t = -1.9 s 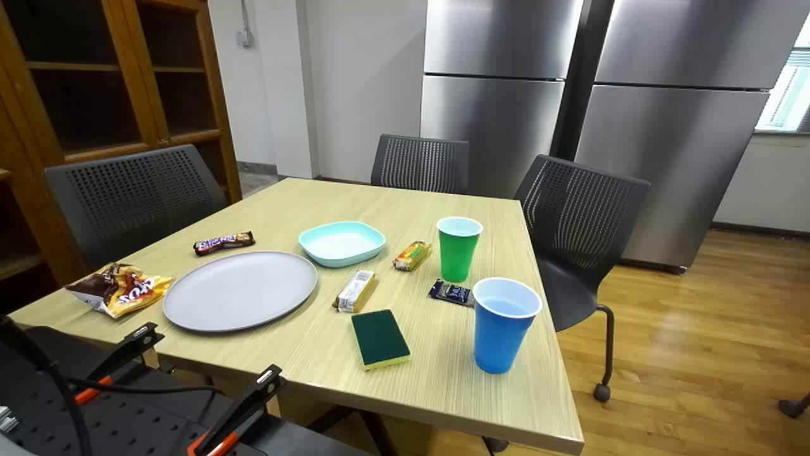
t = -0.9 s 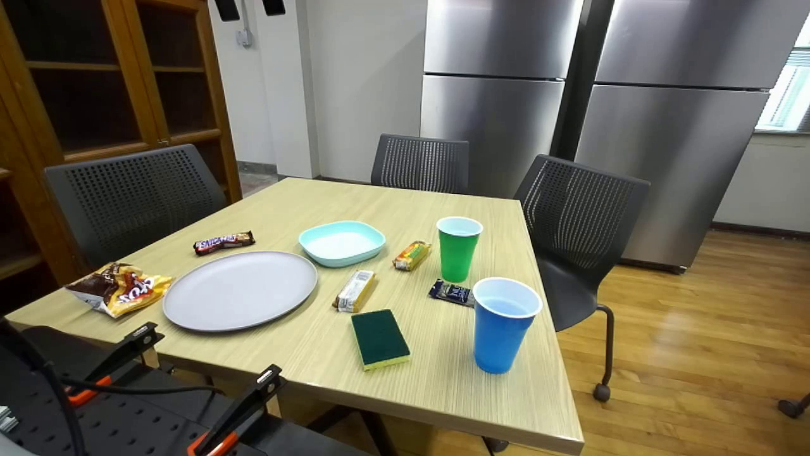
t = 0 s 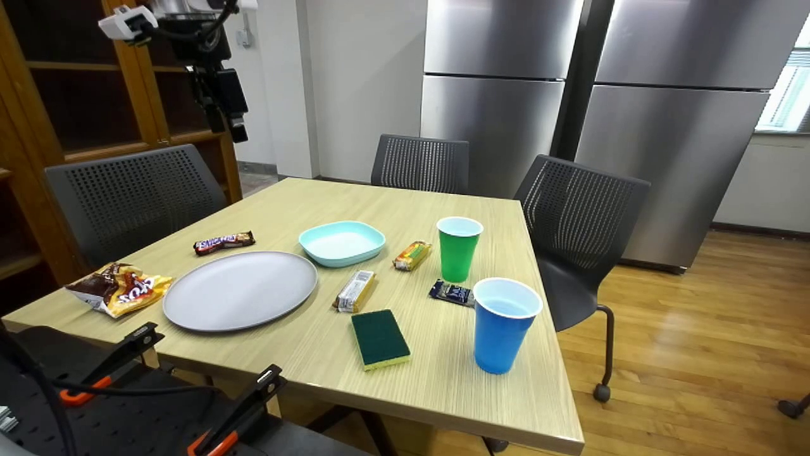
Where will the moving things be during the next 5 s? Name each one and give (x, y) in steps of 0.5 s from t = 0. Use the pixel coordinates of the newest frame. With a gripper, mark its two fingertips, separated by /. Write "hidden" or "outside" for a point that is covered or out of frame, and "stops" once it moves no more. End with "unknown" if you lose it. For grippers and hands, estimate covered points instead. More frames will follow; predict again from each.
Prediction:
gripper: (243, 140)/(219, 133) (241, 162)/(223, 152) (242, 161)/(224, 152) (248, 173)/(235, 165) (239, 194)/(227, 187) (236, 210)/(224, 202) (230, 229)/(219, 219) (233, 243)/(225, 232) (234, 248)/(229, 239) (235, 247)/(233, 244) (235, 240)/(234, 237)

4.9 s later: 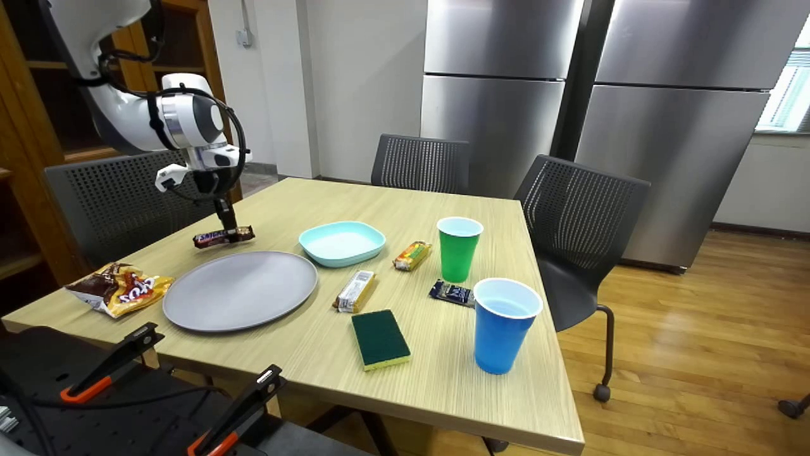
brown Snickers candy bar: (224, 237) (250, 219) (284, 207) (316, 206) (329, 210) (332, 218) (334, 232) stops
gripper: (235, 242)/(233, 239) (254, 222)/(252, 221) (296, 212)/(293, 212) (330, 210)/(327, 209) (341, 214)/(339, 213) (342, 222)/(340, 221) (342, 223)/(337, 221) (342, 210)/(332, 208) (345, 198)/(329, 199) stops

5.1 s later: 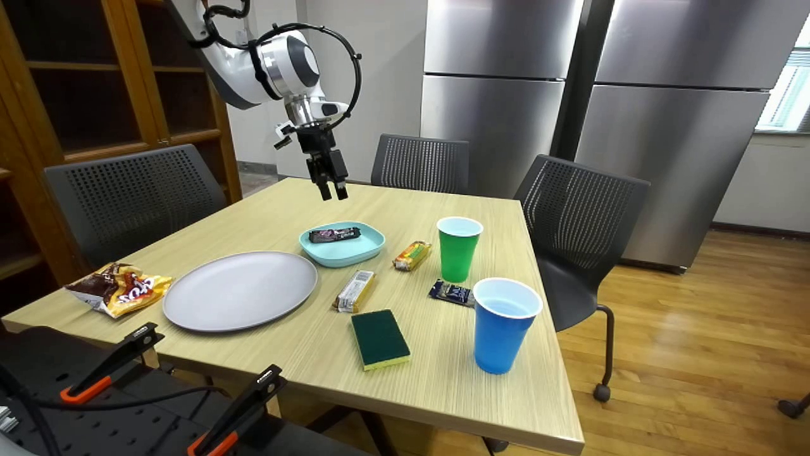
gripper: (344, 199)/(328, 200) (360, 198)/(339, 199) (394, 204)/(365, 201) (405, 206)/(375, 202) (422, 192)/(391, 188) (441, 194)/(408, 187) (448, 204)/(414, 197) (447, 220)/(414, 213) (447, 228)/(415, 220) (449, 229)/(420, 222) (441, 231)/(431, 228)

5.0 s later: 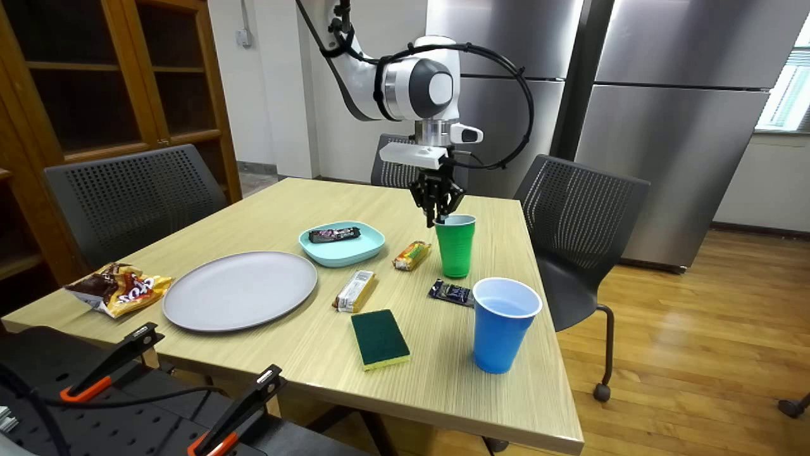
green plastic cup: (456, 244) (454, 242) (454, 235) (447, 216) (416, 200) (376, 202) (329, 212) (287, 223) (259, 231) (246, 237) (243, 242)
gripper: (441, 231)/(431, 228) (440, 226)/(438, 225) (442, 222)/(440, 221) (438, 200)/(437, 199) (402, 186)/(401, 186) (360, 188)/(359, 188) (312, 196)/(310, 197) (272, 206)/(270, 206) (236, 214)/(233, 214) (229, 220)/(227, 220) (237, 221)/(220, 222)

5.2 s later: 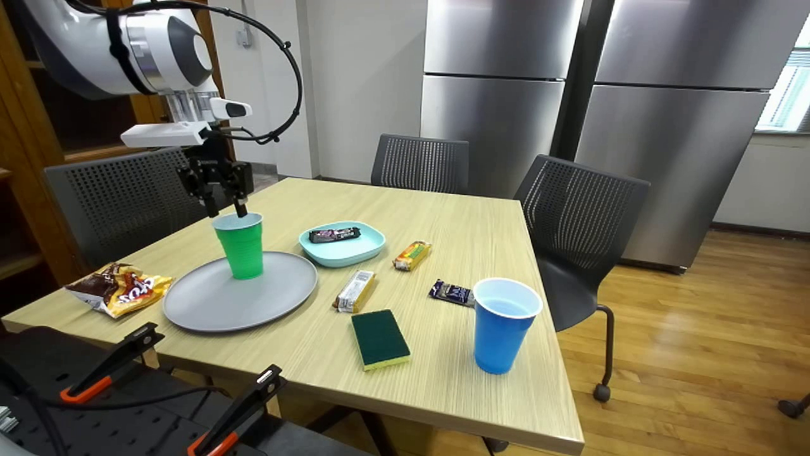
gripper: (242, 215)/(215, 216) (252, 184)/(213, 185) (281, 159)/(247, 157) (338, 153)/(306, 150) (373, 170)/(341, 166) (374, 170)/(342, 167) (382, 176)/(349, 172) (402, 200)/(368, 192) (414, 219)/(381, 210) (429, 234)/(396, 225) (429, 250)/(395, 241)

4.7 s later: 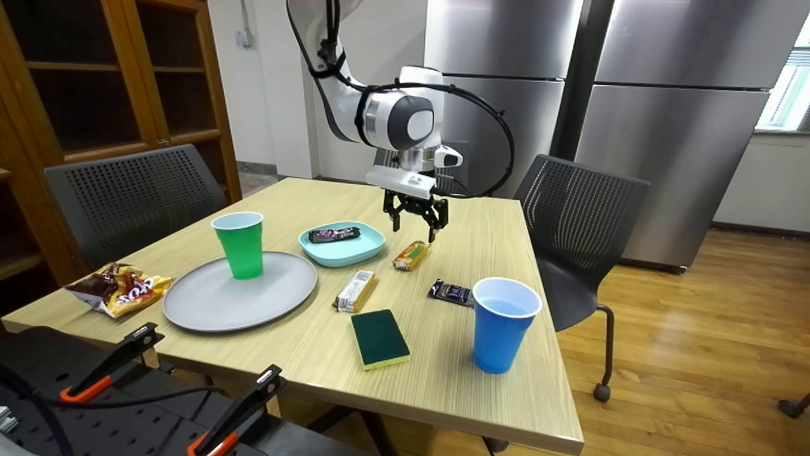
green and yellow granola bar: (411, 256) (411, 256) (411, 255) (411, 247) (406, 230) (380, 229) (353, 228) (344, 233) (347, 242) stops
gripper: (431, 242)/(397, 233) (428, 255)/(394, 246) (422, 258)/(401, 253) (420, 253)/(405, 250) (420, 226)/(405, 223) (387, 218)/(372, 215) (355, 226)/(341, 222) (347, 233)/(334, 228) (349, 234)/(334, 228) (357, 229)/(328, 219) (363, 222)/(327, 218)

